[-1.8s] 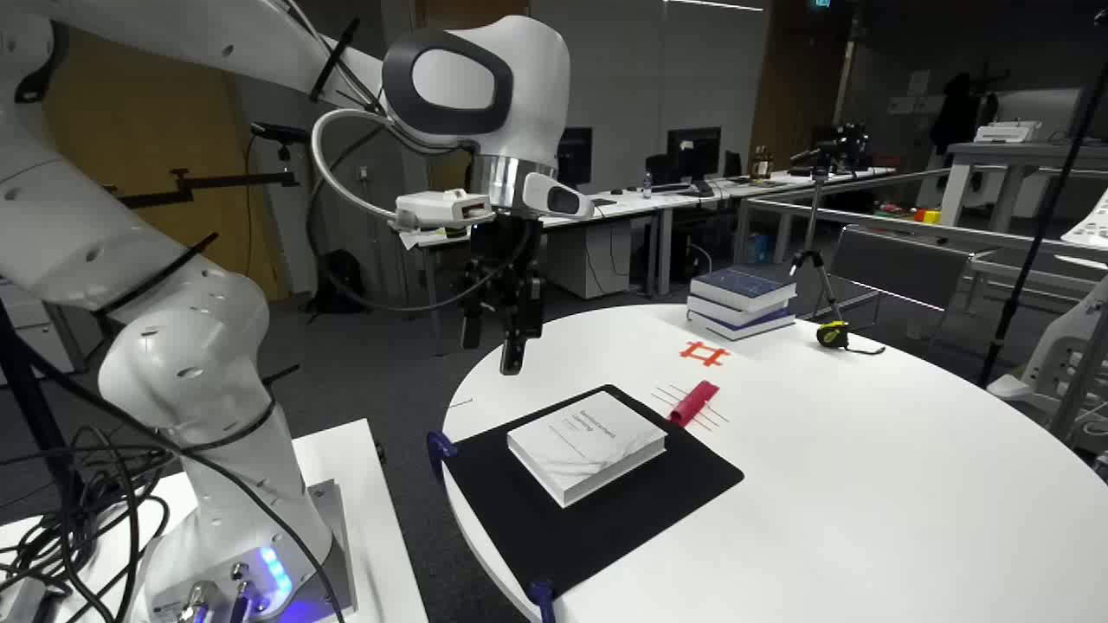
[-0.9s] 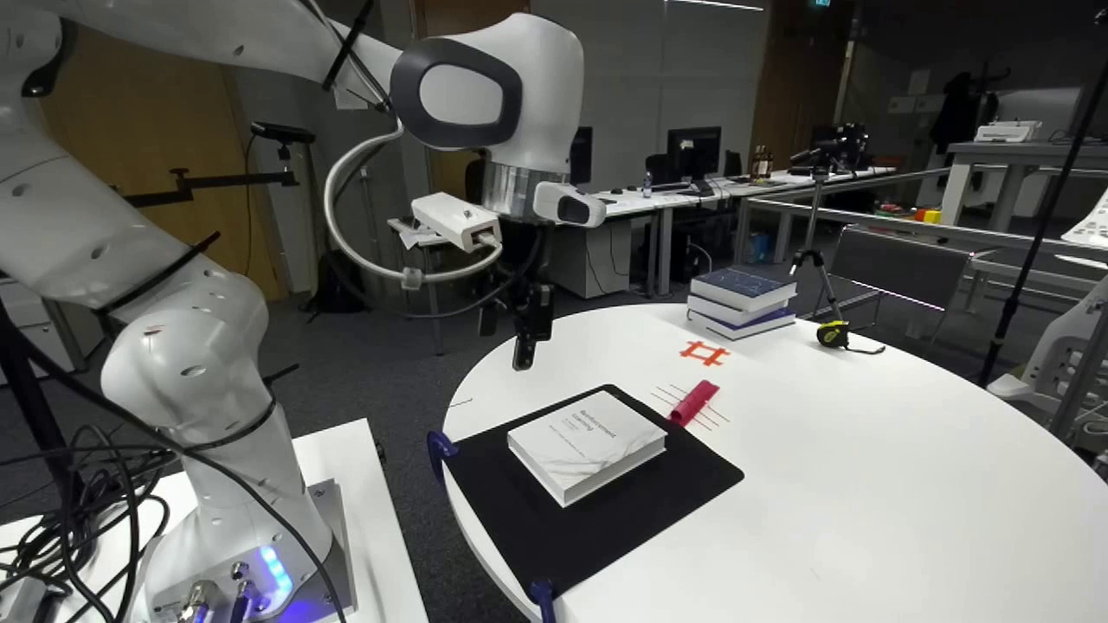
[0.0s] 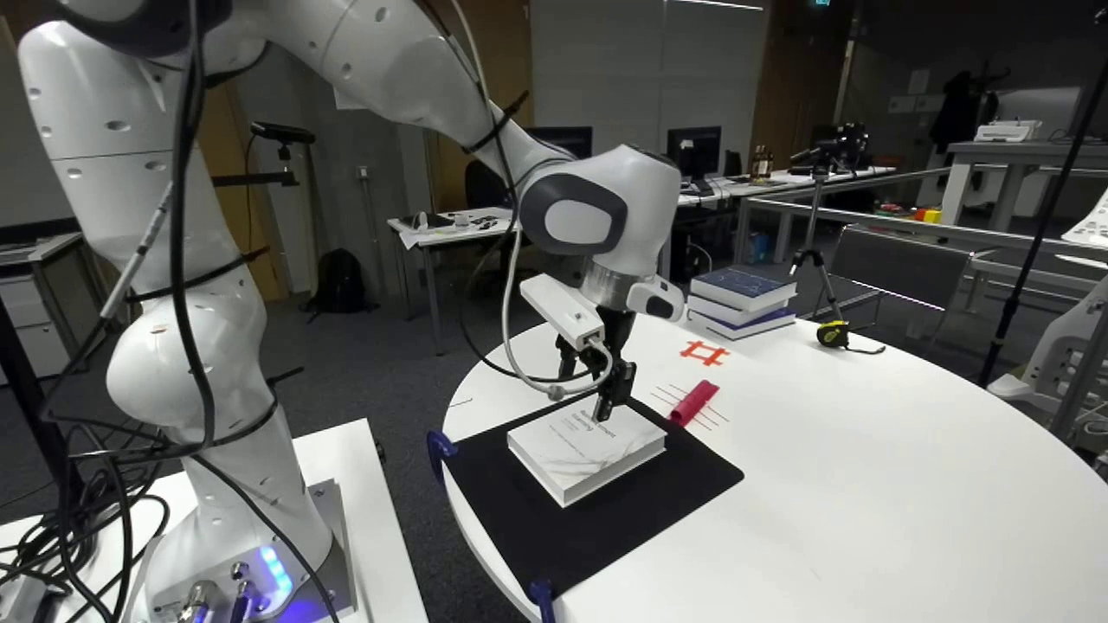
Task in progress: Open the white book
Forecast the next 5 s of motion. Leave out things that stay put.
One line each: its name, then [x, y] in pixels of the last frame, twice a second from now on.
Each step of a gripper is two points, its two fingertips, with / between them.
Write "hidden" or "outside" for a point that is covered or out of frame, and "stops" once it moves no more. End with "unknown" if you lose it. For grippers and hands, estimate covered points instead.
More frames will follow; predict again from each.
gripper: [599, 420]/[566, 384] [607, 426]/[573, 390] [606, 439]/[578, 399] [617, 463]/[590, 423] [627, 470]/[596, 432] [624, 476]/[593, 436] [614, 472]/[584, 431] [606, 479]/[577, 438] [605, 476]/[574, 436] [609, 451]/[575, 415] [600, 437]/[565, 401]

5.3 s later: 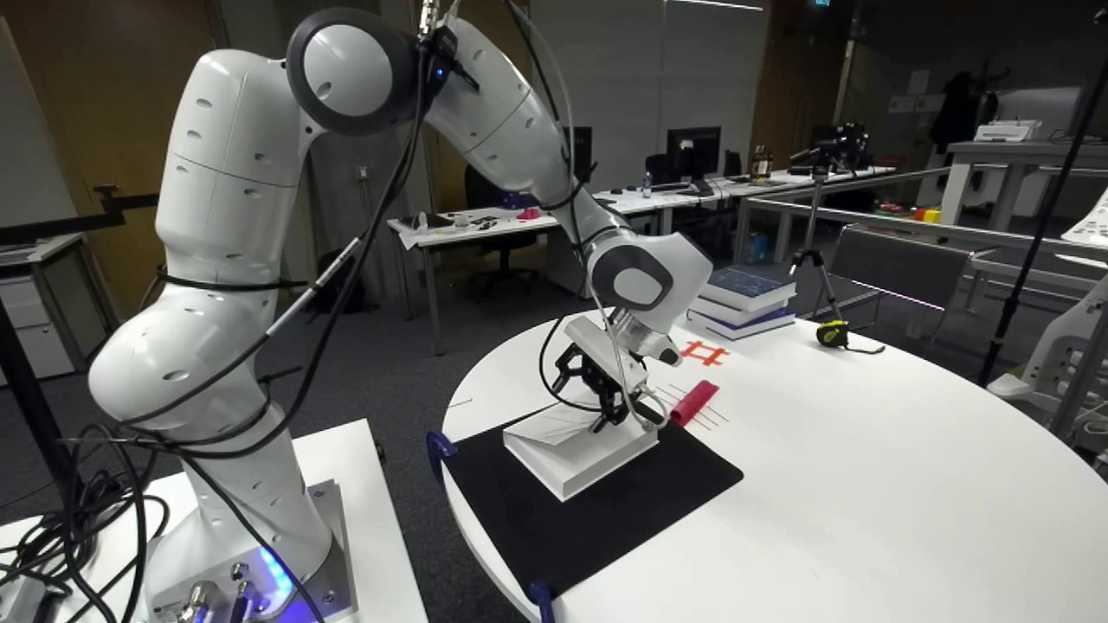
white book: [582, 438] [580, 432] [576, 425] [571, 417] [568, 414] stops
gripper: [592, 432]/[557, 397] [565, 412]/[529, 379] [532, 391]/[495, 362] [503, 377]/[464, 354] [488, 373]/[448, 352] [485, 375]/[445, 357] [476, 384]/[436, 370] [474, 384]/[434, 372] [471, 384]/[429, 376] [481, 372]/[441, 366] [498, 357]/[461, 352]

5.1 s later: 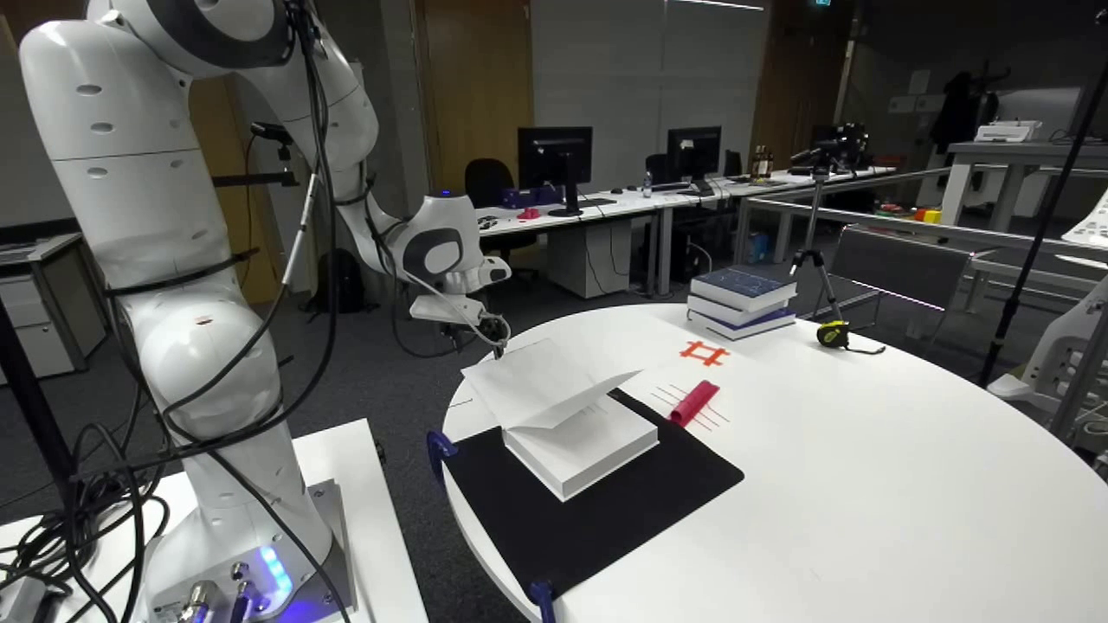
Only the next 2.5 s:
gripper: [499, 356]/[463, 351] [498, 360]/[463, 354] [508, 351]/[477, 343] [534, 319]/[503, 313] [532, 311]/[504, 305] [526, 307]/[495, 302]

